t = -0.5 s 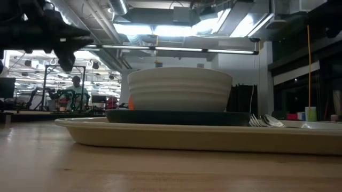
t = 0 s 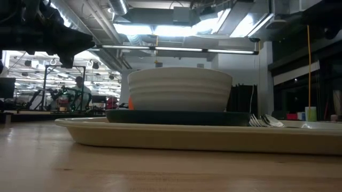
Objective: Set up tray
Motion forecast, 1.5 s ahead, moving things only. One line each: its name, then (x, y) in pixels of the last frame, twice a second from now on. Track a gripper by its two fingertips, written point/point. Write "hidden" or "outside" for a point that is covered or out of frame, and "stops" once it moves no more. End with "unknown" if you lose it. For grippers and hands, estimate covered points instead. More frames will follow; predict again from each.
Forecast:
robot's right gripper: (305, 13)/(302, 21) (307, 11)/(303, 19) (280, 52)/(274, 59) (292, 32)/(283, 41)

